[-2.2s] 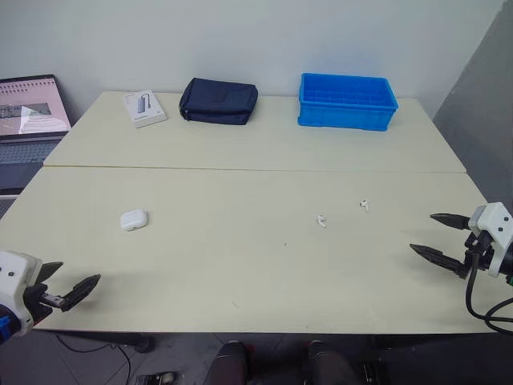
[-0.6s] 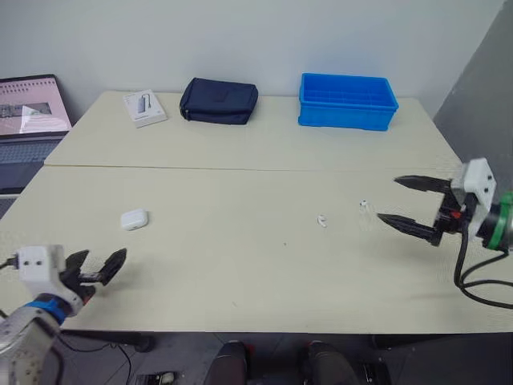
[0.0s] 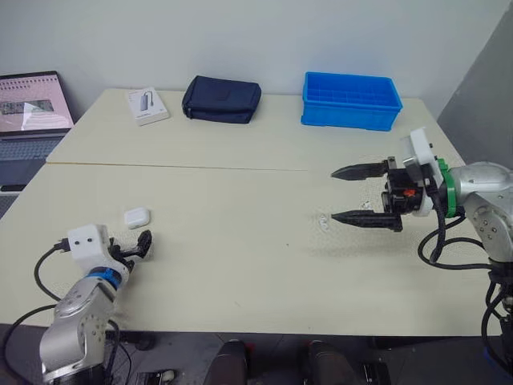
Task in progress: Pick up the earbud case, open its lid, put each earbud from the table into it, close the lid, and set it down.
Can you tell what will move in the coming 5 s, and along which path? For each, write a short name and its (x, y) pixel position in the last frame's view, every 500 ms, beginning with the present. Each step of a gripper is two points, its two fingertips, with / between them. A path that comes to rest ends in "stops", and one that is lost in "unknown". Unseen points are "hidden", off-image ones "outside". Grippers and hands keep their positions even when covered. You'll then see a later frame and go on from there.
white earbud case: (137, 217) (139, 217) (137, 219) (245, 247) (283, 255) (287, 256) (292, 254) (298, 251) (301, 251) (302, 254) (302, 257)
left gripper: (112, 238)/(148, 231) (125, 220)/(157, 216) (124, 221)/(152, 217) (242, 235)/(257, 258) (286, 238)/(288, 274) (292, 240)/(290, 277) (284, 241)/(284, 280) (274, 243)/(277, 283) (276, 245)/(280, 280) (287, 246)/(291, 273) (298, 248)/(301, 265)
right gripper: (330, 175)/(331, 216) (324, 173)/(325, 215) (325, 175)/(325, 219) (323, 221)/(315, 252) (299, 248)/(286, 267) (291, 254)/(276, 268) (295, 252)/(282, 265) (301, 248)/(290, 262) (303, 247)/(295, 262) (304, 248)/(297, 264) (305, 249)/(300, 265)

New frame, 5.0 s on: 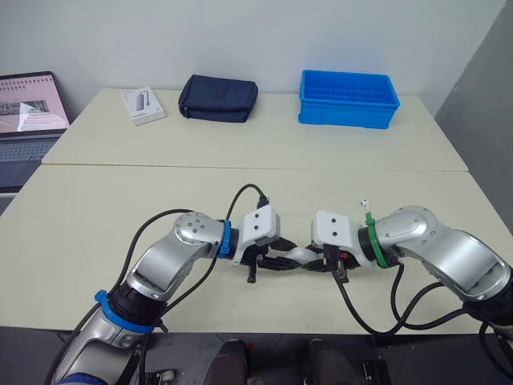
white earbud case: (302, 257) (302, 258) (298, 253) (295, 241) (296, 240) (265, 224) (227, 205) (213, 197) (216, 197) (219, 198) (222, 200)
left gripper: (298, 248)/(301, 265) (298, 249)/(302, 266) (294, 246)/(299, 259) (290, 237)/(296, 249) (290, 240)/(297, 252) (258, 226)/(268, 235) (220, 210)/(233, 214) (206, 203)/(221, 205) (210, 203)/(224, 205) (213, 204)/(227, 206) (216, 205)/(230, 209)
right gripper: (305, 249)/(300, 265) (307, 243)/(304, 265) (314, 214)/(315, 249) (301, 213)/(302, 250) (299, 200)/(298, 236) (344, 207)/(336, 240) (401, 219)/(384, 247) (400, 220)/(378, 243) (361, 213)/(336, 232) (332, 212)/(309, 225) (326, 221)/(313, 228)

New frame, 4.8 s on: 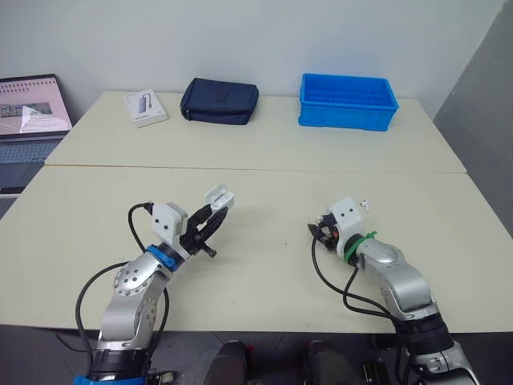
white earbud case: (220, 200) (225, 201) (232, 209) (236, 213) (239, 216) (241, 218) (241, 219) (247, 216) (260, 209) (261, 205) (261, 204)
white earbud: (322, 221) (329, 232) (372, 268) (387, 281) (390, 285) (390, 285) (390, 283) (368, 261) (283, 202) (256, 197) (256, 201)
left gripper: (214, 205)/(228, 208) (219, 207)/(232, 210) (226, 213)/(239, 217) (230, 217)/(243, 222) (232, 220)/(245, 224) (235, 222)/(248, 227) (235, 223)/(248, 229) (241, 220)/(254, 225) (253, 213)/(266, 218) stops
right gripper: (324, 216)/(308, 225) (330, 228)/(321, 233) (365, 264)/(365, 272) (376, 272)/(381, 288) (376, 261)/(383, 293) (379, 263)/(385, 294) (383, 271)/(387, 291) (363, 257)/(364, 267) (281, 197)/(276, 207) (256, 193)/(249, 201) (256, 197)/(249, 205)

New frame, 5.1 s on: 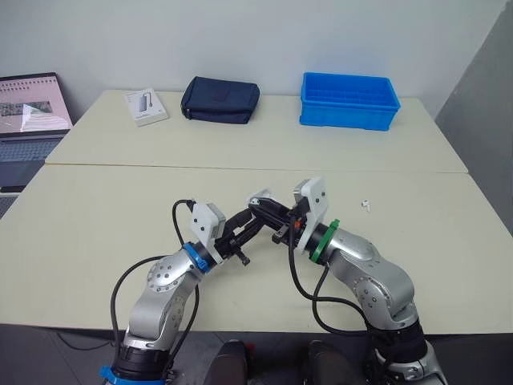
white earbud case: (261, 204) (262, 205) (265, 203) (263, 203) (265, 202) (266, 202) (266, 205) (266, 210) (265, 214) stops
white earbud: (256, 202) (259, 209) (261, 206) (259, 206) (261, 205) (263, 205) (263, 208) (262, 213) (262, 217) stops
white earbud: (366, 205) (366, 205) (366, 205) (366, 205) (366, 205) (366, 205) (360, 218) (366, 253) (385, 285) (388, 280) (389, 278)
left gripper: (254, 209)/(267, 215) (256, 209)/(269, 215) (257, 207)/(270, 213) (256, 207)/(269, 212) (258, 206)/(271, 210) (259, 206)/(272, 211) (259, 208)/(273, 214) (259, 213)/(272, 219) (259, 218)/(272, 224) stops
right gripper: (256, 198)/(248, 205) (267, 192)/(244, 217) (347, 188)/(322, 215) (427, 213)/(395, 234) (410, 200)/(378, 214) (377, 196)/(355, 203) (359, 210)/(347, 217) (358, 248)/(357, 257) (370, 281)/(374, 294) (367, 268)/(374, 291) (368, 256)/(373, 276)

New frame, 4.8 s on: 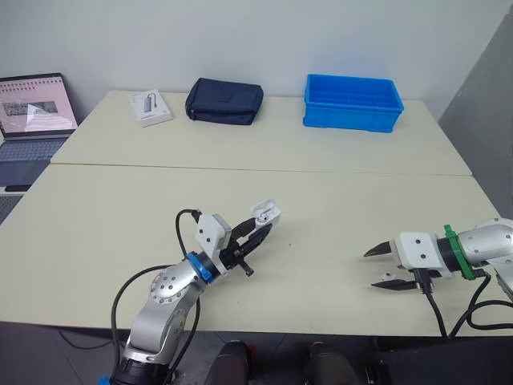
white earbud case: (266, 214) (268, 213) (269, 214) (269, 214) (268, 215) (267, 214) (268, 215) (269, 217) (272, 216) (275, 216) (279, 214)
white earbud: (263, 217) (265, 217) (265, 218) (266, 218) (265, 219) (264, 218) (265, 219) (266, 221) (269, 220) (271, 219) (275, 217)
white earbud: (389, 278) (390, 278) (389, 278) (392, 286) (394, 290) (394, 290) (394, 290) (394, 290) (372, 263) (351, 236) (326, 211)
left gripper: (260, 218)/(273, 224) (261, 217)/(274, 223) (262, 218)/(275, 224) (263, 218)/(276, 224) (261, 219)/(274, 224) (260, 218)/(273, 224) (261, 219)/(273, 225) (262, 221)/(275, 226) (265, 220)/(278, 226) (268, 219)/(281, 225) (272, 216)/(285, 223)
right gripper: (363, 256)/(371, 285) (376, 255)/(376, 262) (382, 269)/(383, 271) (391, 268)/(392, 270) (412, 270)/(415, 297) (416, 266)/(406, 306) (395, 273)/(380, 302) (396, 271)/(383, 302) (371, 248)/(362, 271) (347, 225)/(341, 241) (321, 203)/(317, 213)

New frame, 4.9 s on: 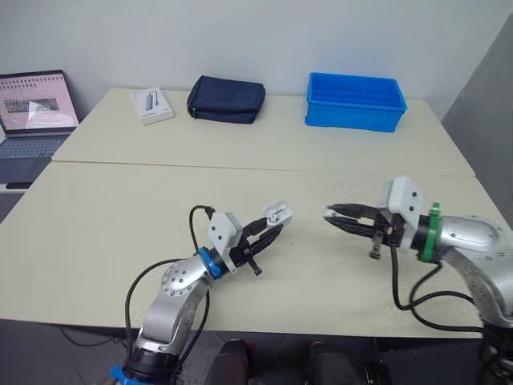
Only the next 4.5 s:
white earbud case: (277, 216) (287, 205) (289, 203) (288, 204) (298, 215) (325, 243) (335, 260) (321, 255) (302, 243) (287, 234)
white earbud: (273, 219) (283, 209) (285, 207) (283, 208) (293, 218) (317, 245) hidden hidden hidden hidden
white earbud: (333, 214) (297, 197) (296, 194) (295, 201) (305, 214) (333, 245) hidden hidden hidden hidden
left gripper: (270, 218)/(283, 225) (279, 208)/(293, 215) (282, 207)/(296, 214) (280, 207)/(293, 214) (289, 218)/(302, 226) (314, 242)/(325, 256) (325, 254)/(335, 270) (300, 249)/(310, 266) (261, 240)/(272, 260) (229, 233)/(242, 256)
right gripper: (327, 207)/(324, 217) (295, 189)/(289, 198) (296, 186)/(289, 194) (302, 191)/(290, 206) (347, 186)/(325, 207) (353, 210)/(342, 221) (339, 243)/(339, 246) (338, 246)/(337, 252) (340, 233)/(338, 245) (341, 223)/(339, 240)

